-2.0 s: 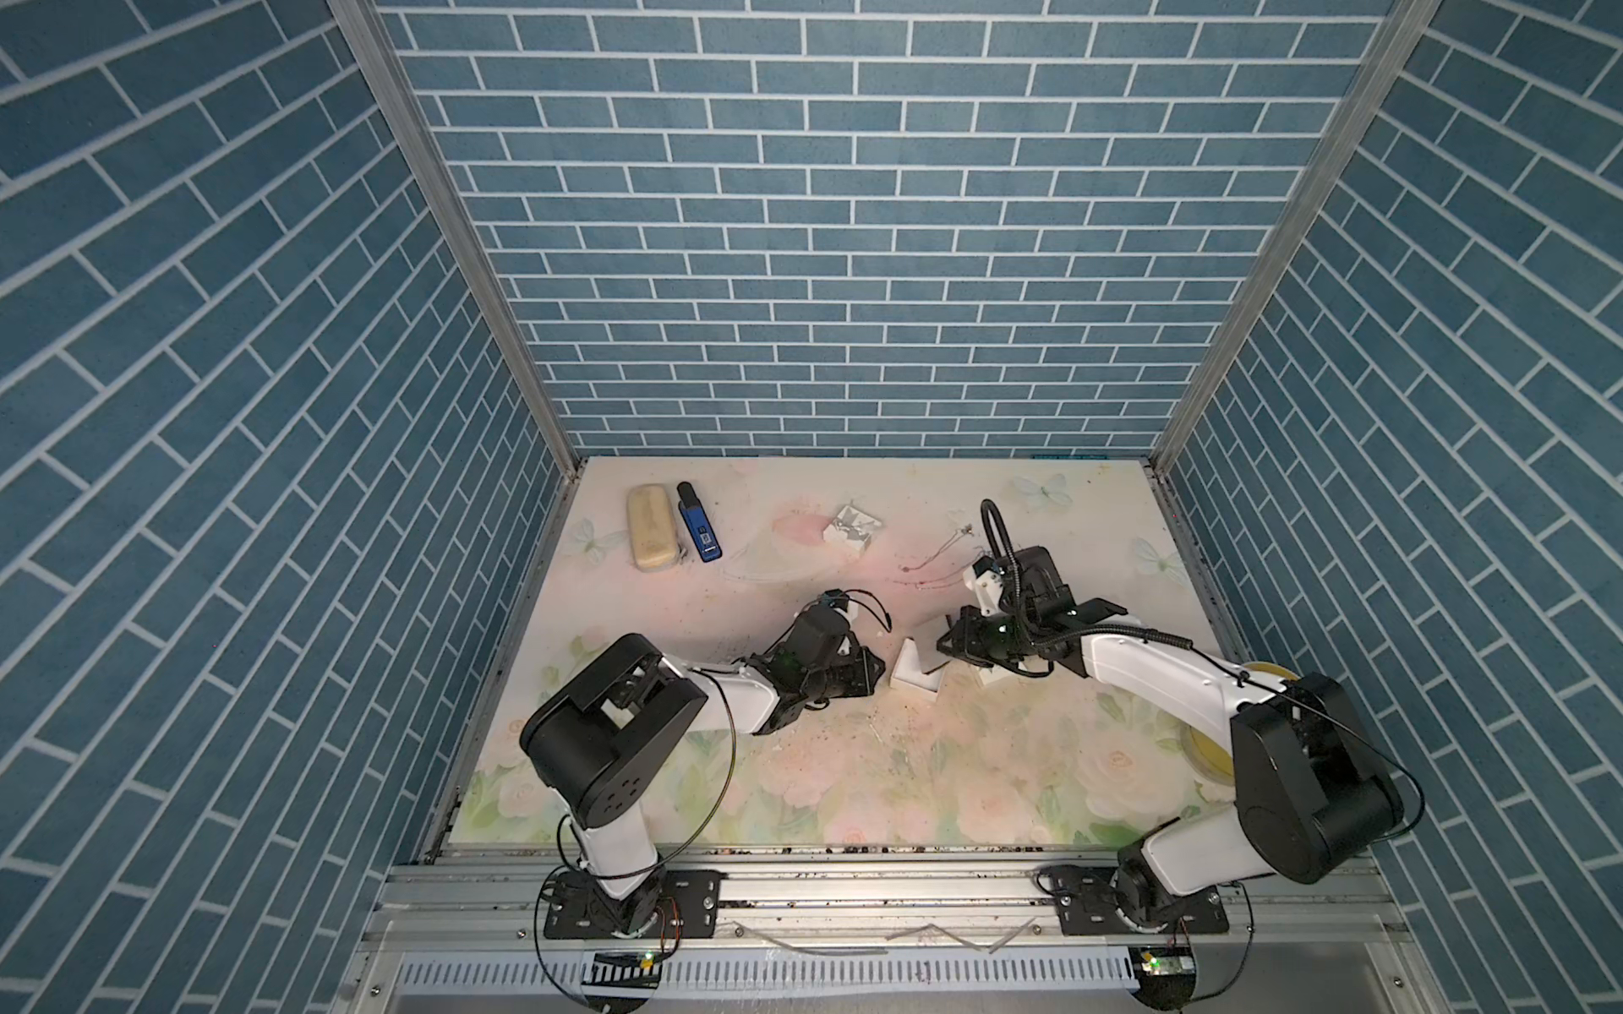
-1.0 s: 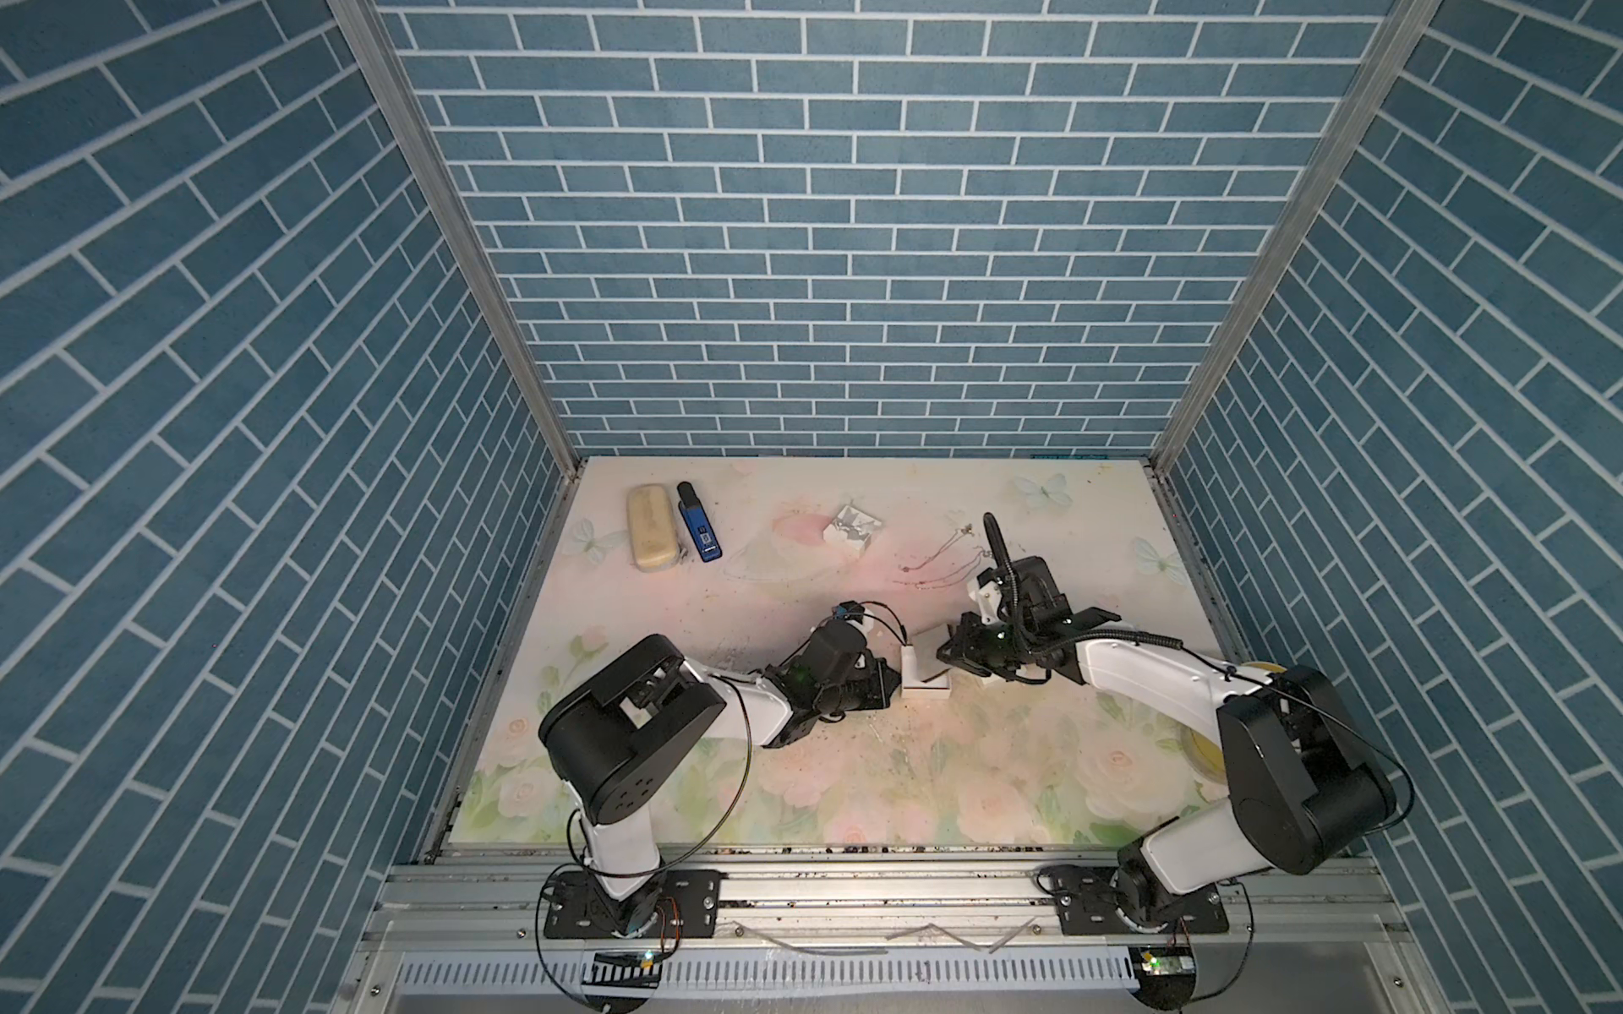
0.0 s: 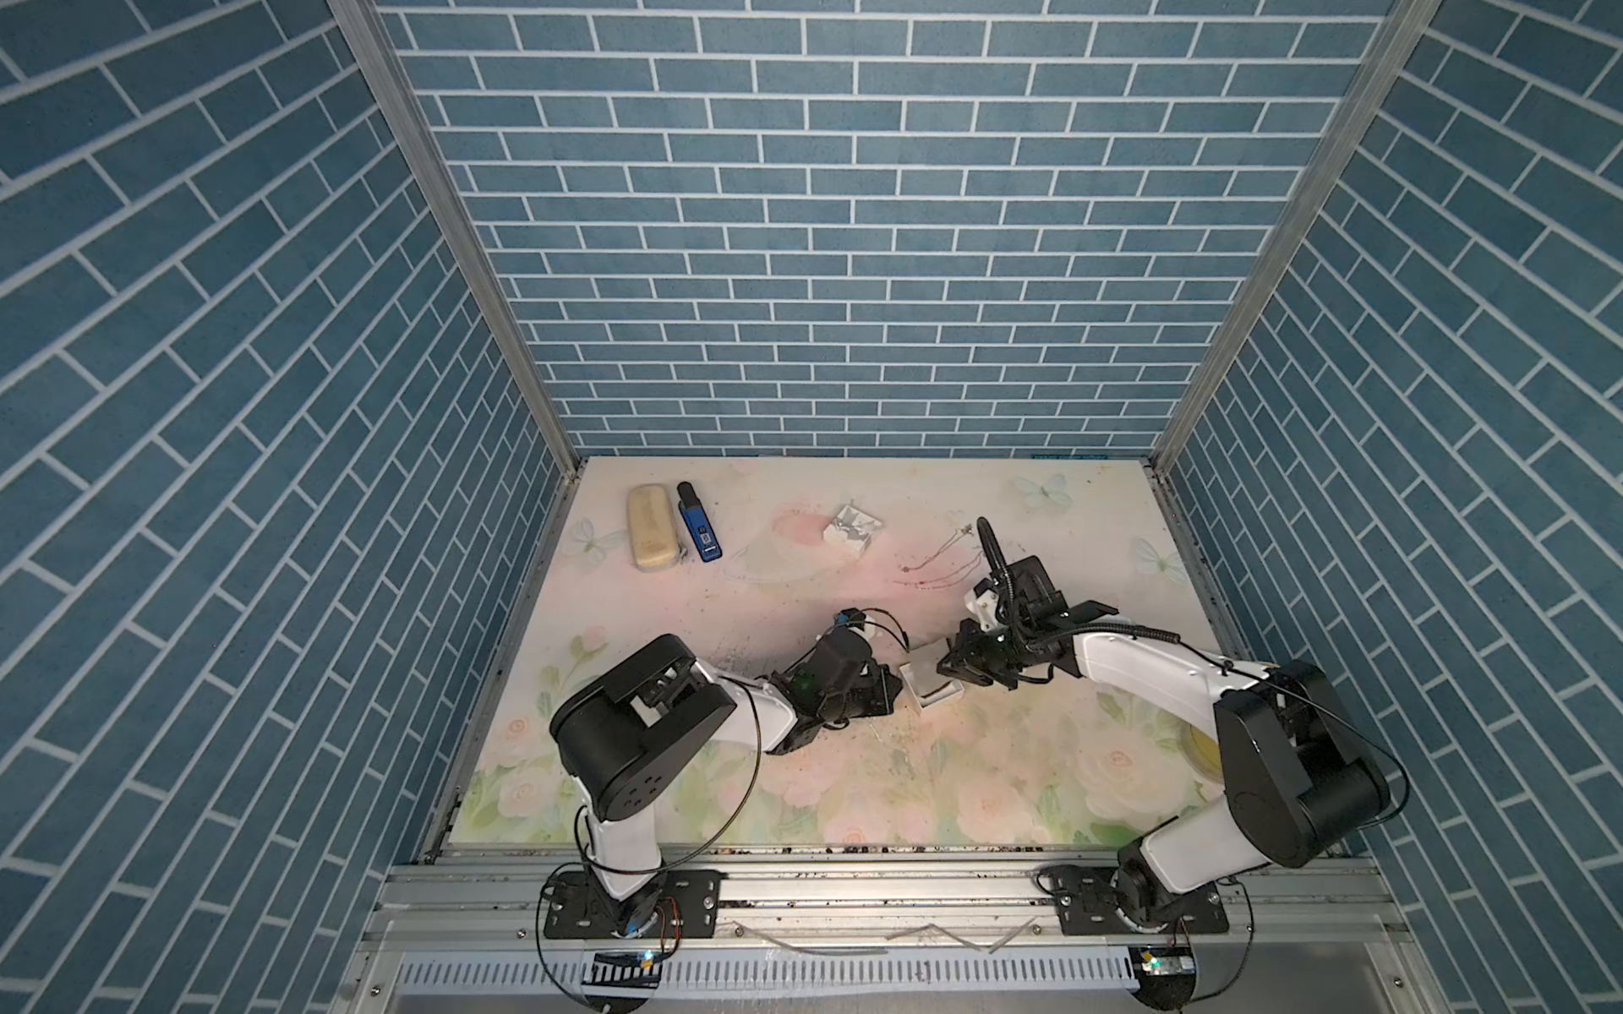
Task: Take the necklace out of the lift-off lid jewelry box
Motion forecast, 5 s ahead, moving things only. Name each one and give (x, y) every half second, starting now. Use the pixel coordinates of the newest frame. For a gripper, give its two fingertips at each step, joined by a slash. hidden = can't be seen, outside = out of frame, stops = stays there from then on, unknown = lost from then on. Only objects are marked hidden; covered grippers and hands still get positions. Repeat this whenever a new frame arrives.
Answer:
robot's left gripper: (896, 686)/(901, 685) (895, 686)/(901, 686) (896, 686)/(901, 686) (897, 686)/(902, 685) (901, 688)/(906, 687) (887, 688)/(898, 687) (900, 652)/(912, 652) (900, 664)/(913, 665) (895, 660)/(908, 661) stops

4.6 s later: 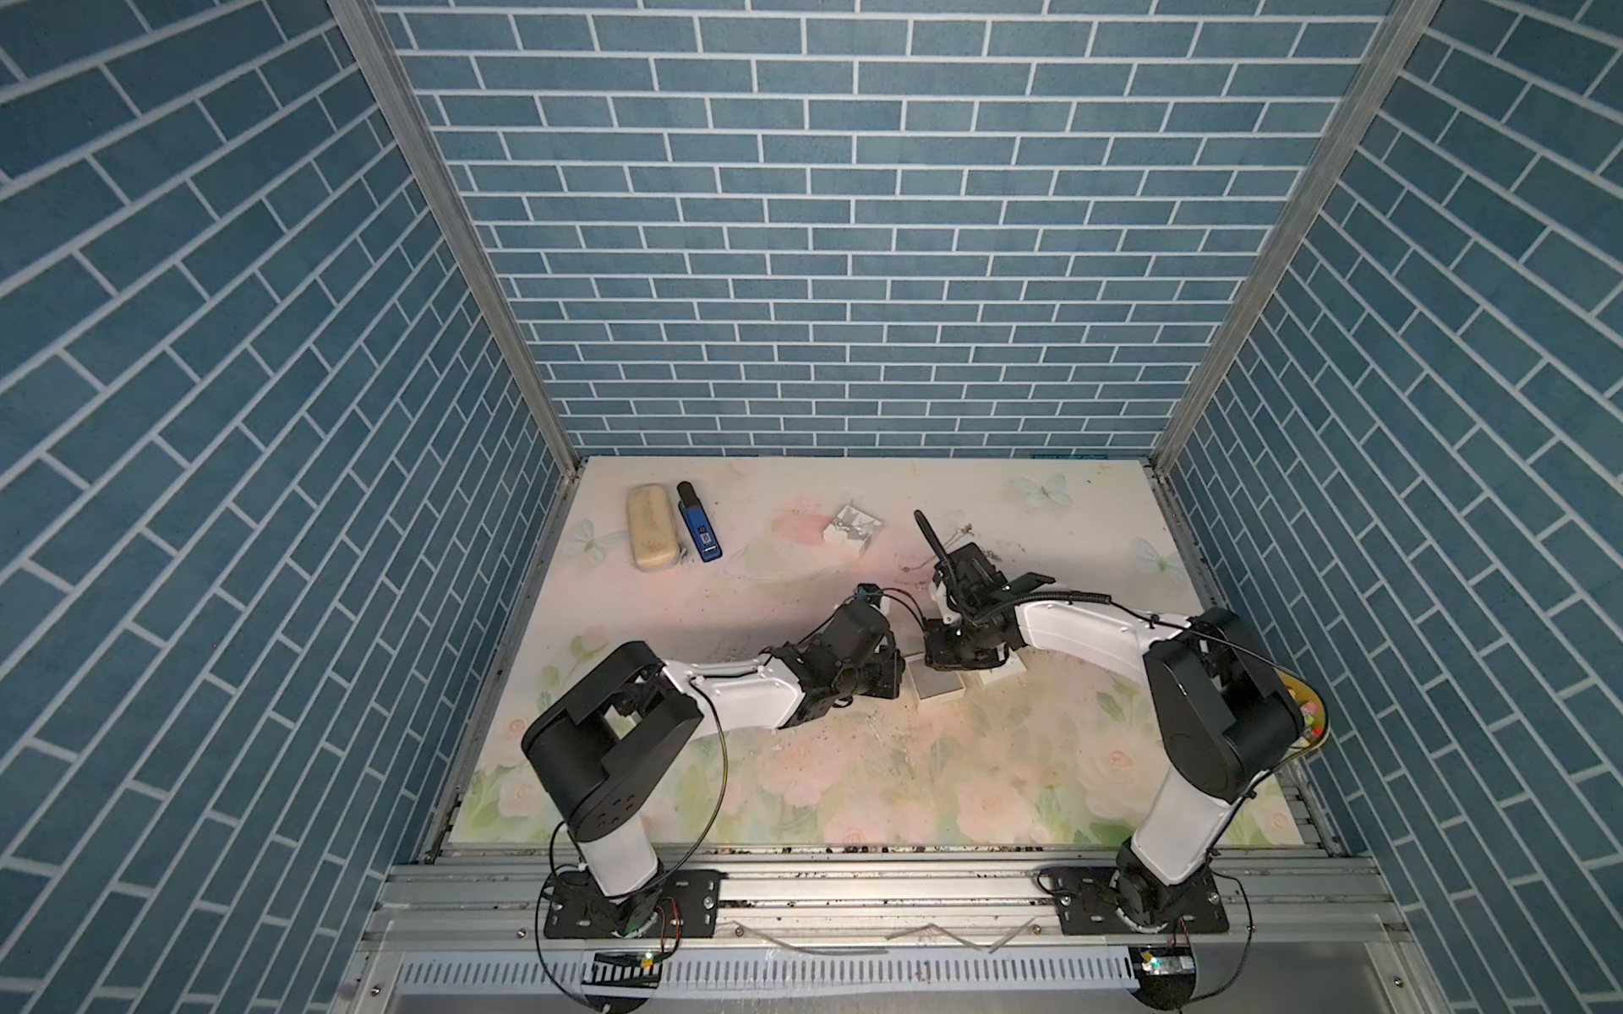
white box lid with silver bow: (997, 662) (997, 662) (997, 662) (998, 663) (999, 664) (999, 664) (994, 659) (959, 672) stops
robot's left gripper: (891, 663)/(904, 665) (884, 662)/(899, 664) (886, 668)/(906, 673) (944, 666)/(967, 677) (933, 668)/(958, 681) (909, 655)/(933, 667) (875, 678)/(892, 681) (897, 680)/(906, 680) (902, 683)/(910, 683) (904, 681)/(911, 681) (915, 683)/(922, 683)
robot's right gripper: (928, 661)/(938, 661) (930, 650)/(943, 650) (971, 644)/(1011, 644) (969, 667)/(1024, 661) (970, 658)/(1013, 652) (973, 657)/(1007, 653) (970, 650)/(1005, 649) (935, 662)/(970, 663) stops

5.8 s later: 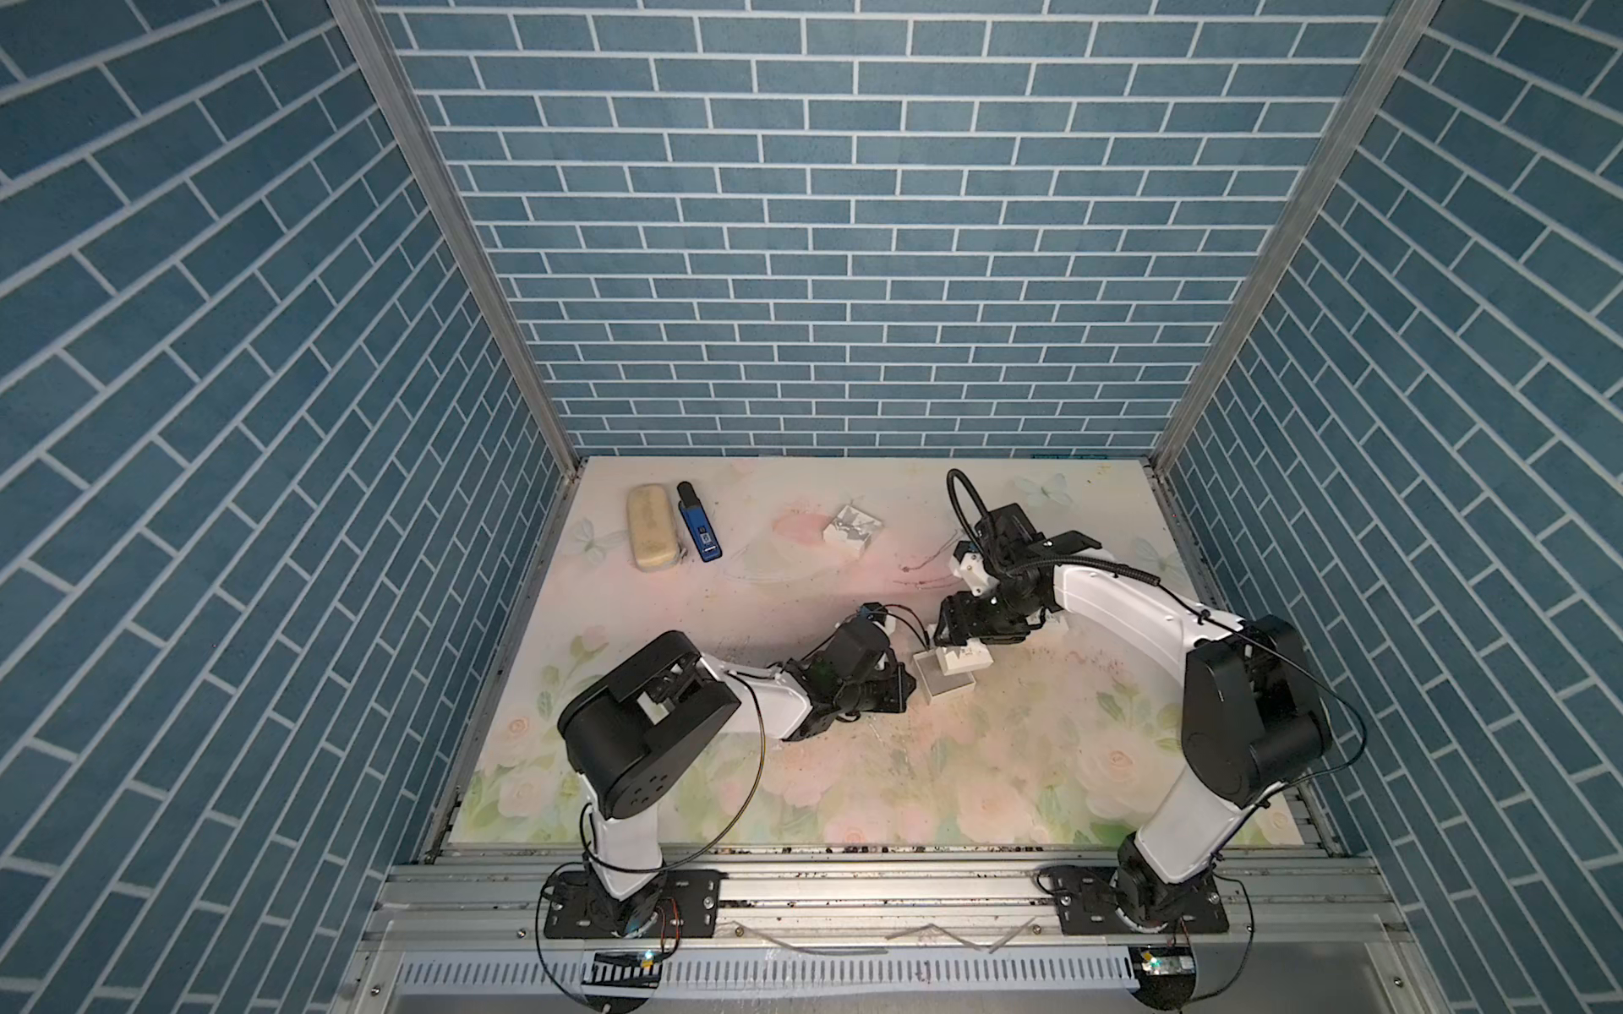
robot's right gripper: (937, 642)/(973, 641) (932, 653)/(967, 652) (936, 656)/(973, 655) (927, 662)/(962, 661) (914, 667)/(960, 666) (924, 651)/(969, 656) (937, 659)/(972, 666) stops

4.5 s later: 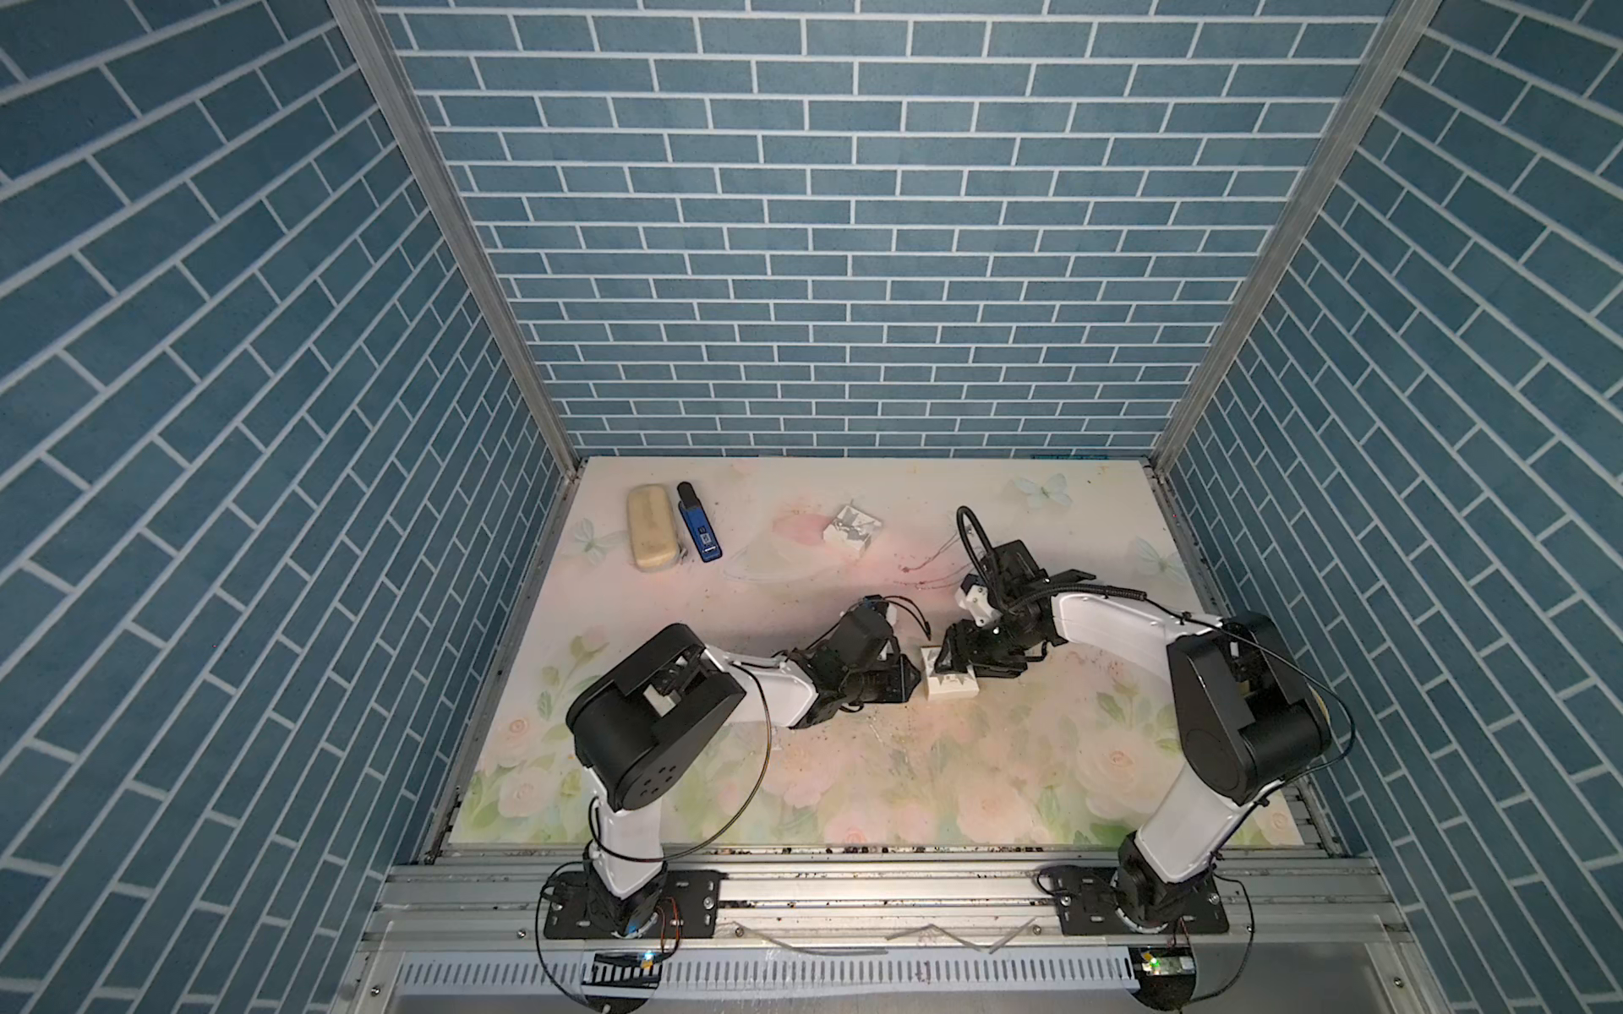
white jewelry box base: (951, 677) (951, 677) (986, 644) (979, 635) (976, 631) (976, 631) (976, 631) (976, 631) (976, 631) (976, 631) hidden
white box lid with silver bow: (951, 672) (951, 672) (986, 639) (979, 628) (976, 624) (976, 624) (976, 624) (976, 624) (976, 624) (976, 624) hidden
white jewelry box base: (852, 532) (852, 532) (852, 532) (852, 532) (852, 532) (852, 532) (852, 536) (857, 571) (863, 614) (870, 657) (877, 663)
white box lid with silver bow: (855, 525) (855, 525) (855, 525) (855, 525) (855, 525) (855, 525) (853, 529) (857, 564) (863, 606) (870, 649) (877, 655)
robot's left gripper: (905, 677)/(920, 676) (924, 671)/(937, 670) (960, 633)/(969, 632) (933, 613)/(952, 612) (845, 557)/(875, 560) (790, 534)/(826, 536) (829, 504)/(856, 505) (835, 530)/(852, 528) (837, 610)/(854, 608) (824, 622)/(849, 625) (837, 626)/(850, 626)
robot's right gripper: (937, 669)/(969, 673) (941, 664)/(972, 669) (967, 622)/(1002, 628) (972, 601)/(1019, 605) (977, 581)/(1022, 585) (943, 546)/(985, 550) (897, 526)/(931, 531) (870, 536)/(897, 540) (850, 599)/(877, 598) (876, 632)/(907, 632) (880, 663)/(910, 665)

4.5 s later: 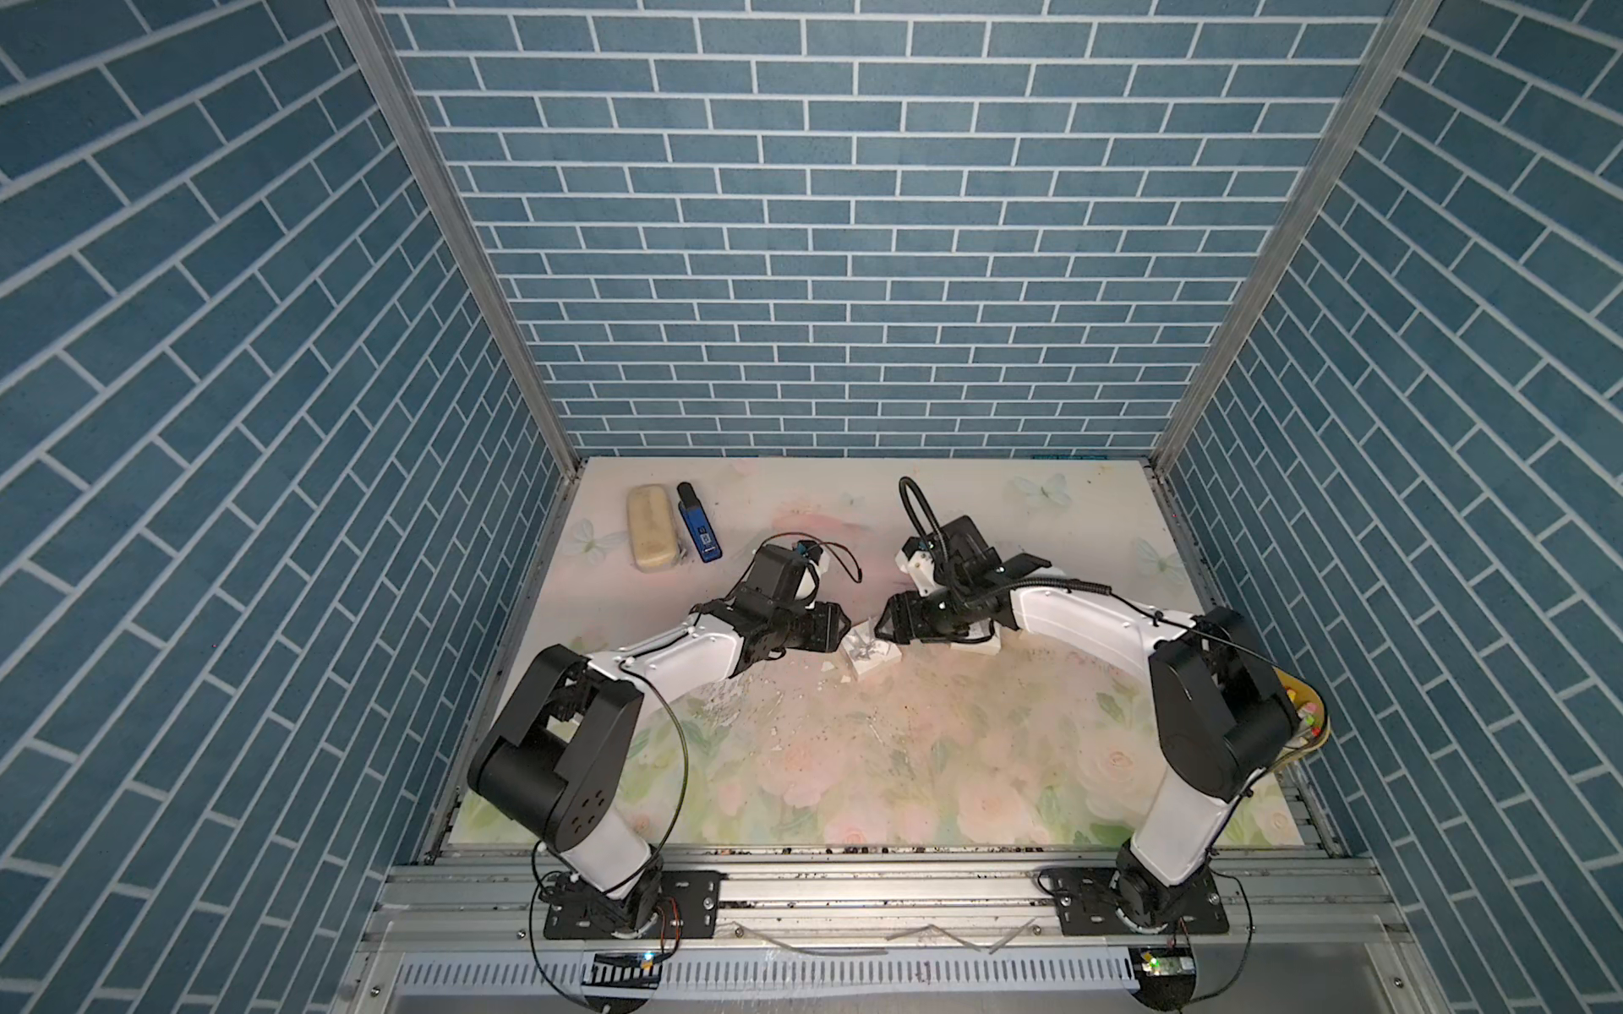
white jewelry box base: (870, 657) (877, 663) (884, 669) (890, 675) (890, 676) (890, 677) (893, 677) (893, 677) (910, 665) (928, 654) (935, 655)
white box lid with silver bow: (870, 649) (877, 655) (884, 662) (890, 667) (890, 668) (890, 669) (893, 669) (890, 669) (909, 658) (928, 646) (938, 650)
robot's left gripper: (824, 622)/(849, 625) (837, 625)/(850, 626) (850, 674)/(863, 675) (847, 648)/(863, 649) (821, 670)/(838, 672) (798, 665)/(822, 669) (785, 664)/(818, 670) (762, 643)/(821, 660) (791, 655)/(836, 682) (861, 657)/(892, 708) (896, 641)/(923, 692)
robot's right gripper: (876, 632)/(907, 632) (880, 662)/(910, 665) (889, 660)/(922, 665) (916, 665)/(951, 671) (889, 659)/(947, 655) (869, 666)/(928, 656) (866, 665)/(910, 657) (864, 674)/(912, 665) (881, 670)/(924, 665) (907, 644)/(944, 649) (916, 644)/(951, 650)

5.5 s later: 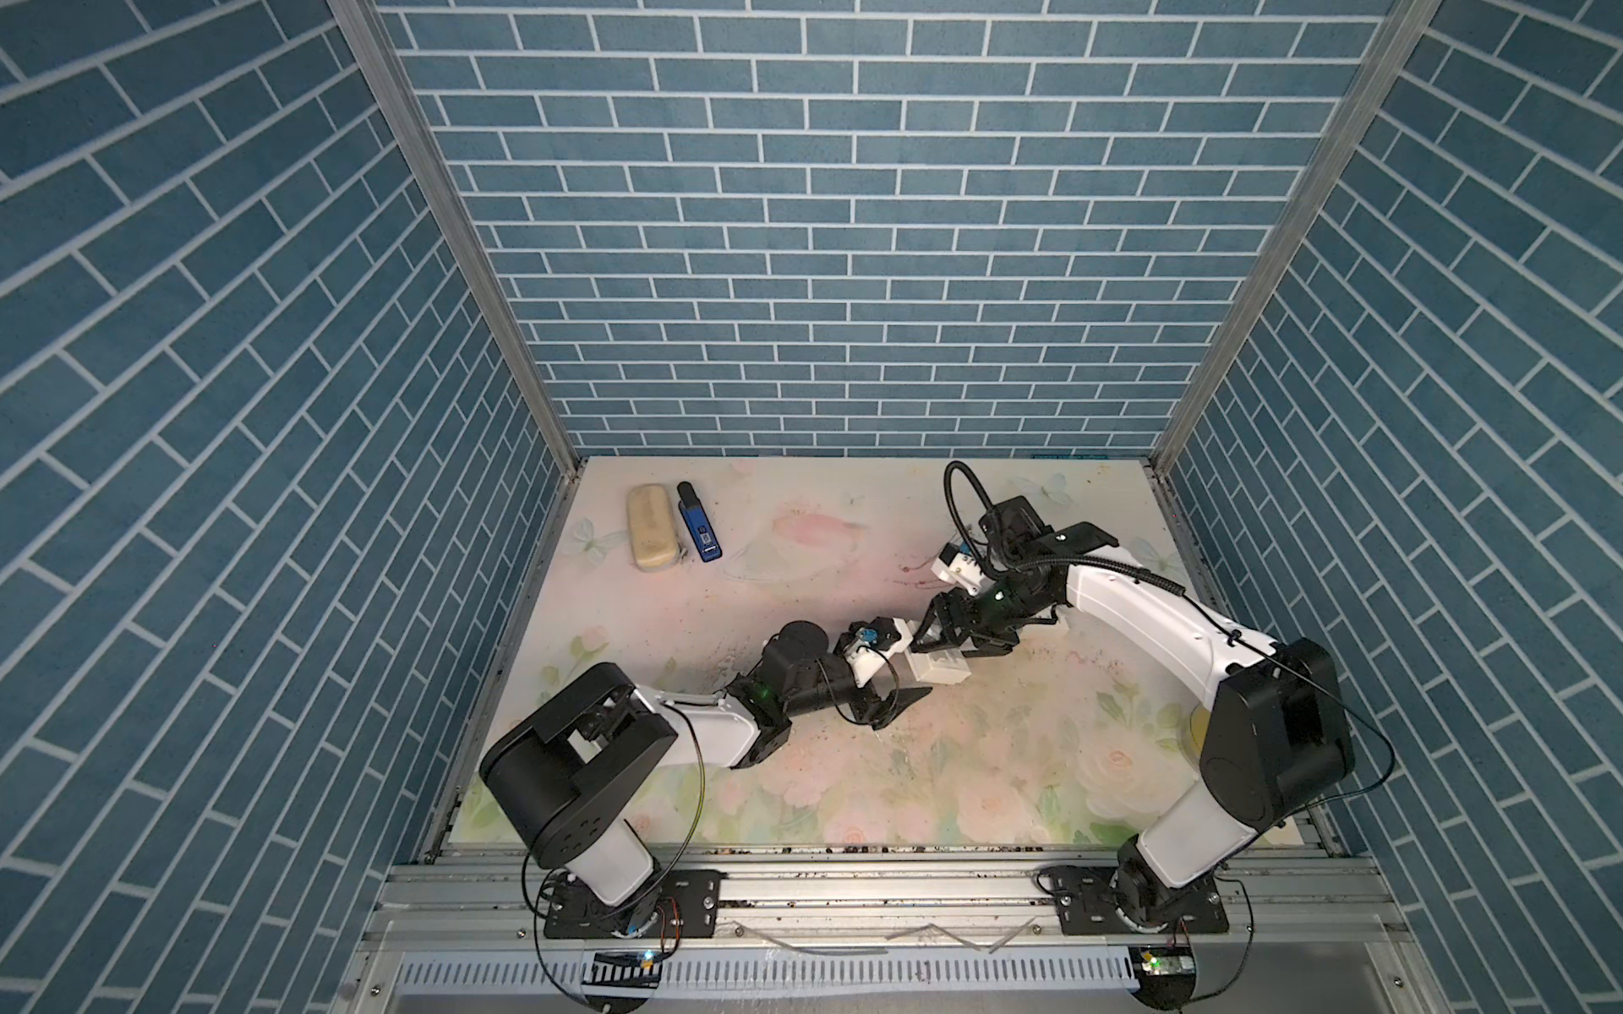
white box lid with silver bow: (938, 654) (938, 656) (938, 657) (938, 657) (940, 657) (944, 659) (955, 657) (980, 664) (1008, 696) (1014, 710) (1014, 710)
robot's right gripper: (915, 647)/(949, 654) (915, 649)/(947, 656) (916, 650)/(949, 658) (917, 651)/(949, 658) (917, 650)/(949, 658) (921, 651)/(954, 659) (929, 644)/(962, 653) (954, 635)/(989, 643) (988, 696)/(1035, 703) (984, 666)/(1022, 673) (934, 644)/(958, 650)

